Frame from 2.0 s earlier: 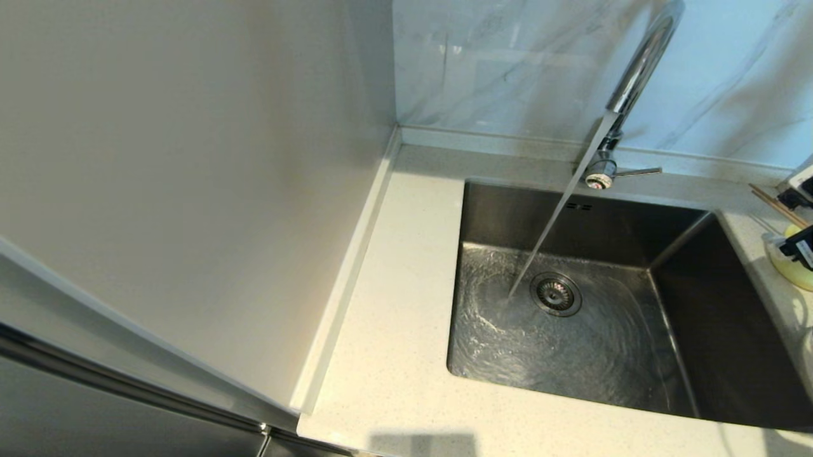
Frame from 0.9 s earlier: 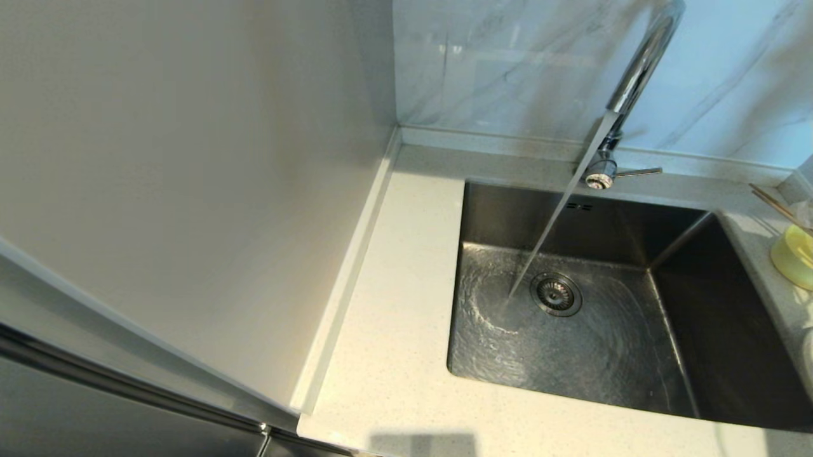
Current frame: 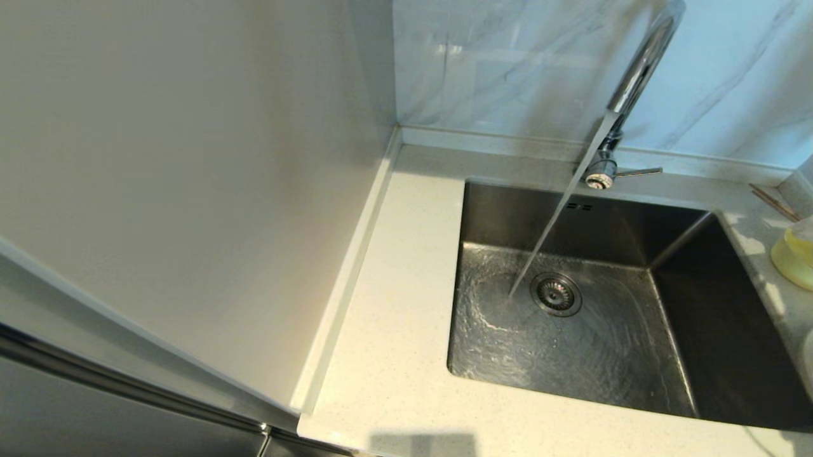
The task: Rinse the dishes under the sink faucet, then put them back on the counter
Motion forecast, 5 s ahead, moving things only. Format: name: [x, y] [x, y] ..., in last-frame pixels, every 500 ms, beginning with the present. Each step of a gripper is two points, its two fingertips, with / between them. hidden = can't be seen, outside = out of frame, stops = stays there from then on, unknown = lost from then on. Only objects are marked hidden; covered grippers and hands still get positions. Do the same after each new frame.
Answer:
robot's right gripper: [791, 231]/outside [794, 236]/outside [788, 243]/outside [784, 245]/outside [784, 229]/outside [749, 220]/[800, 202] [741, 214]/[796, 193] [739, 218]/[794, 198] [745, 218]/[787, 203] [762, 215]/[764, 214] [764, 212]/[765, 212]

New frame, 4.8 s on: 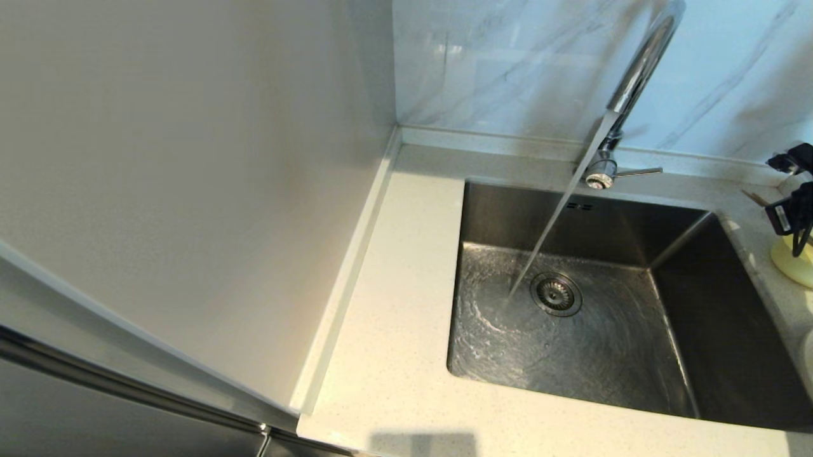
pair of wooden chopsticks: [793, 223] [798, 212] [807, 175] [790, 192] [771, 205] [748, 215] [724, 224] [722, 209] [709, 190] [673, 196] [634, 240]
robot's right gripper: [762, 214]/[764, 214] [771, 203]/[773, 202] [787, 168]/[789, 167] [760, 168]/[762, 168] [754, 157]/[755, 158] [741, 202]/[743, 203] [750, 187]/[752, 188] [772, 176]/[774, 178] [752, 136]/[754, 138] [718, 154]/[720, 156] [654, 206]/[656, 208]

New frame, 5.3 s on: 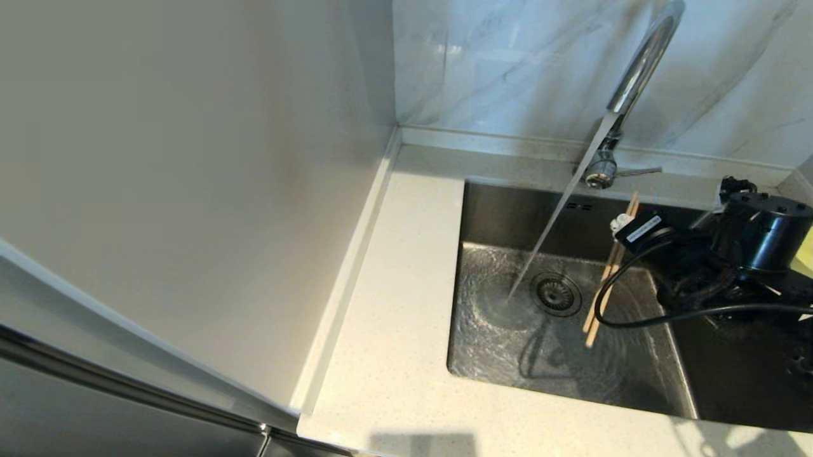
pair of wooden chopsticks: [612, 269] [604, 277] [587, 282] [570, 268] [573, 260] [582, 257] [591, 261] [605, 262] [619, 263] [633, 264] [643, 258]
robot's right gripper: [620, 219]/[622, 221] [585, 218]/[586, 219] [565, 221]/[566, 222] [553, 211]/[554, 212] [559, 207]/[560, 208] [570, 206]/[571, 207] [578, 212]/[579, 213] [585, 209]/[586, 210] [592, 215]/[593, 216] [623, 215]/[624, 216] [647, 229]/[648, 230]

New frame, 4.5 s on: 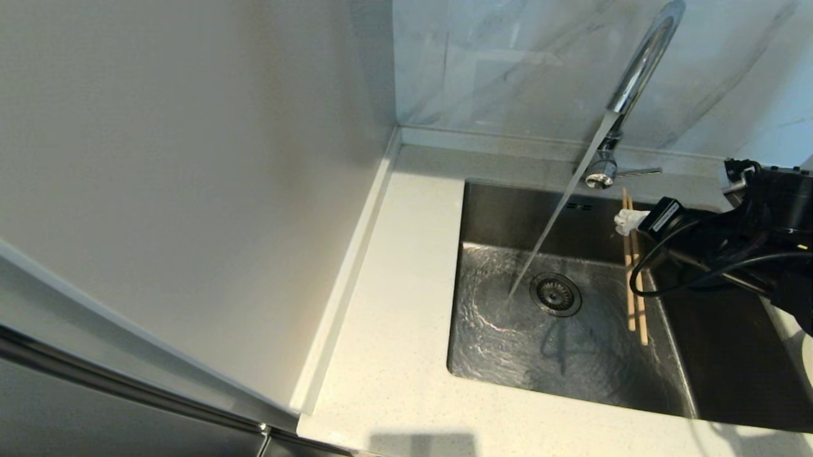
pair of wooden chopsticks: [633, 264] [643, 259] [653, 254] [670, 232] [695, 195] [683, 183] [650, 177] [640, 176] [644, 167] [635, 171] [614, 173]
robot's right gripper: [622, 215]/[623, 216] [646, 228]/[648, 229] [656, 242]/[658, 243] [664, 183]/[665, 185] [715, 194]/[715, 197] [721, 183]/[721, 185] [694, 172]/[694, 175] [683, 170]/[683, 172] [690, 157]/[690, 159] [678, 158]/[678, 160] [656, 159]/[656, 161]

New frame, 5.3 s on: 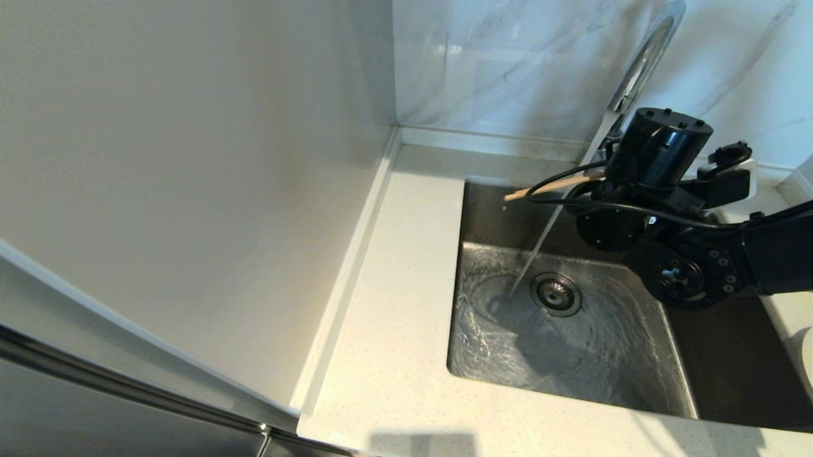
pair of wooden chopsticks: [601, 175] [606, 222] [692, 178] [751, 162] [772, 189] [781, 197] [783, 192] [760, 222] [765, 206] hidden hidden
robot's right gripper: [641, 162]/[641, 164] [640, 200]/[641, 202] [725, 177]/[726, 179] outside [786, 156]/[789, 157] outside outside [770, 180]/[772, 181] [770, 151]/[772, 152] [812, 194]/outside [811, 252]/outside

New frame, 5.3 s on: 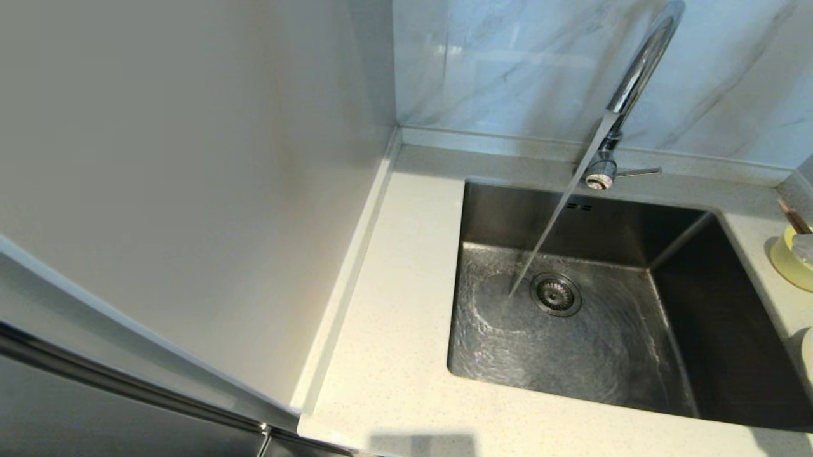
robot's right gripper: [800, 242]/[803, 242] outside outside outside outside outside outside outside outside stops

